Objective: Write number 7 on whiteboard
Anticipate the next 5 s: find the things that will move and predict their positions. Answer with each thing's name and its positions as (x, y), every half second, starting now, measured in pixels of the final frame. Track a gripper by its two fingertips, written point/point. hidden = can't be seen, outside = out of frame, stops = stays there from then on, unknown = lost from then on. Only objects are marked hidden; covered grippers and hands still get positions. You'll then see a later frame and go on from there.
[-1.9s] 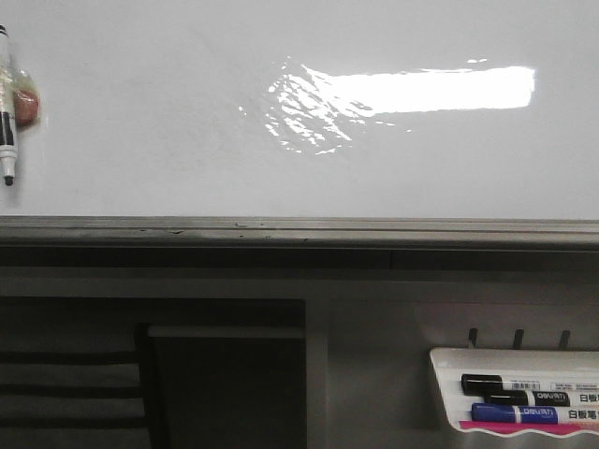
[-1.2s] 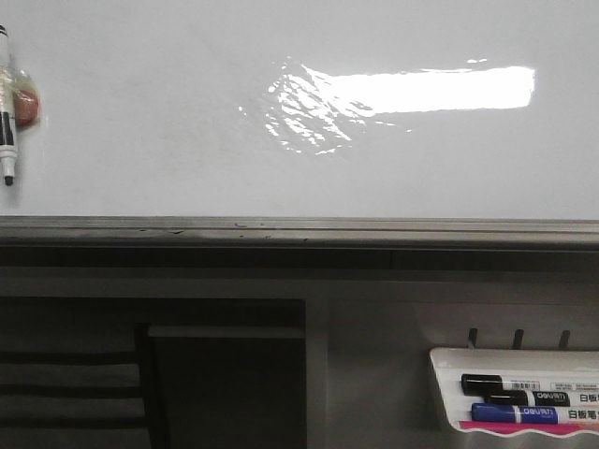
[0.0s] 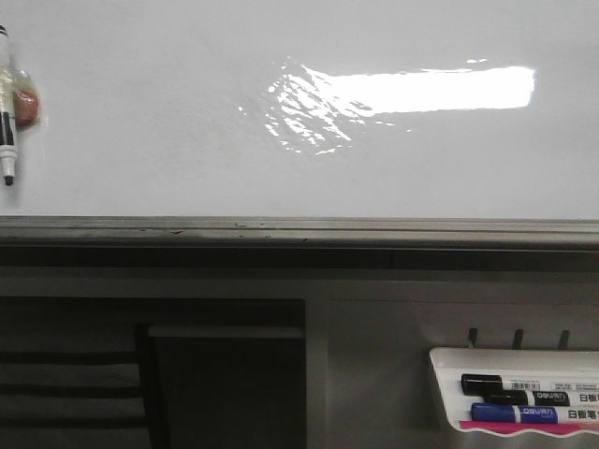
black-tipped white marker with taped red magnet: (6, 105) (6, 105) (6, 105) (6, 105) (6, 105) (6, 105) (6, 105) (7, 104) (11, 103) (26, 94) (46, 79)
left gripper: outside outside outside outside outside outside (36, 132)/(5, 67) (57, 143)/(38, 84) (52, 144)/(50, 94) (45, 144)/(56, 97) (36, 139)/(31, 94)

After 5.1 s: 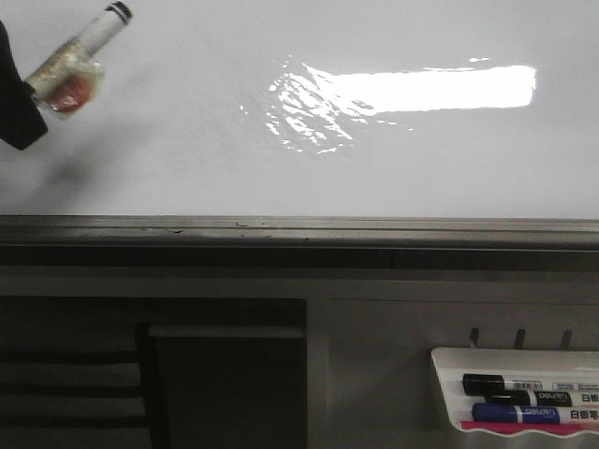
black-tipped white marker with taped red magnet: (50, 76) (225, 88) (226, 87) (228, 85) (282, 68) (499, 32) (519, 95) (398, 24) (386, 26) (381, 69) (384, 113)
left gripper: (34, 138)/(25, 94) (164, 199)/(178, 145) (165, 201)/(179, 147) (165, 200)/(179, 145) (176, 185)/(184, 108) outside outside outside outside outside outside
right gripper: outside (475, 22)/(505, 28) (290, 72)/(322, 59) (262, 75)/(289, 62) (267, 66)/(292, 58) outside (557, 75)/(573, 90) (443, 14)/(471, 32) outside (396, 68)/(424, 75) (400, 96)/(428, 101)

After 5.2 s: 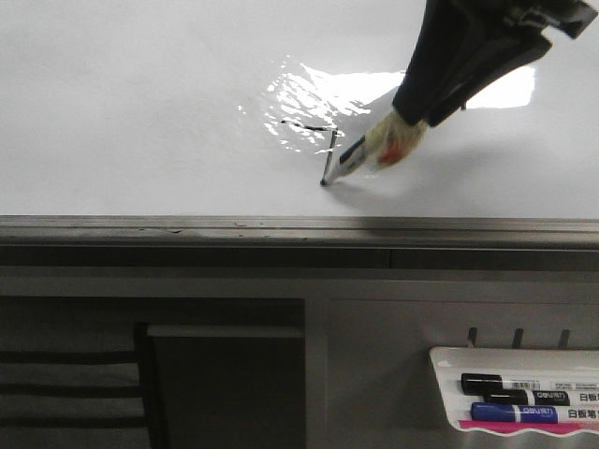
black-tipped white marker with taped red magnet: (387, 131) (343, 77) (316, 12) (317, 12) (317, 12) (295, 19) (162, 43) (0, 30) hidden hidden hidden
left gripper: outside outside (156, 110)/(163, 63) (296, 106)/(286, 47) (295, 102)/(287, 46) (270, 102)/(264, 49) (173, 114)/(170, 67) outside outside outside outside
right gripper: (402, 114)/(431, 119) (372, 68)/(402, 75) outside outside outside outside outside outside outside outside outside

